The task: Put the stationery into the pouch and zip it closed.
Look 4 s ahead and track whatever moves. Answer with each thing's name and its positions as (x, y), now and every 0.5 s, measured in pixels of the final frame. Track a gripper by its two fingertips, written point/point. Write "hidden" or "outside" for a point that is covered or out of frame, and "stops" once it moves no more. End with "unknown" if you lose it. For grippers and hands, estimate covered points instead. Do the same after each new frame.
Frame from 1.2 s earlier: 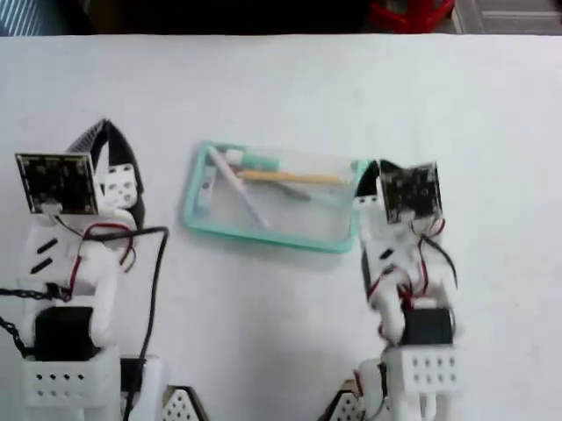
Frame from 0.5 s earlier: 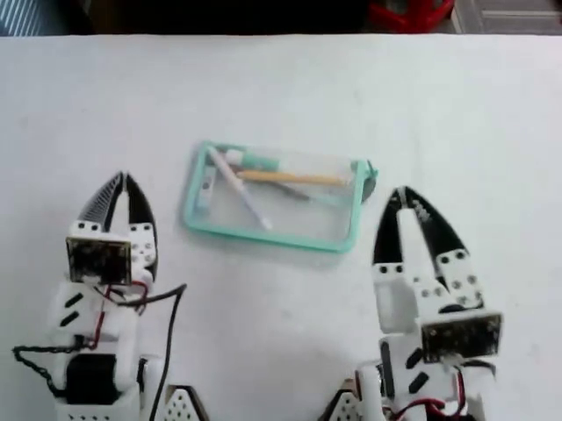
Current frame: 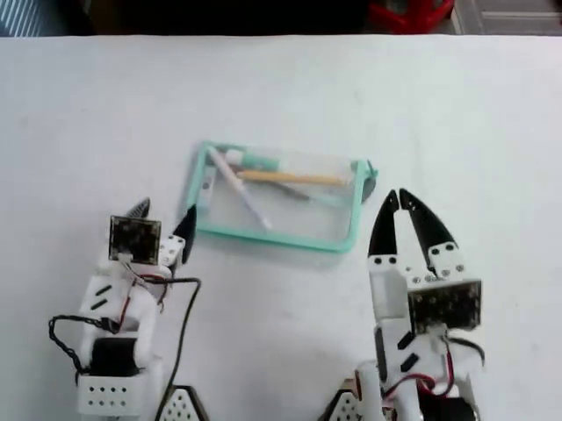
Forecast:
left gripper: (148, 198)/(195, 204) (138, 258)/(171, 260) (145, 284)/(174, 286) stops
right gripper: (393, 189)/(402, 189) (364, 245)/(371, 244) (358, 279)/(365, 278) (359, 289)/(366, 289) stops

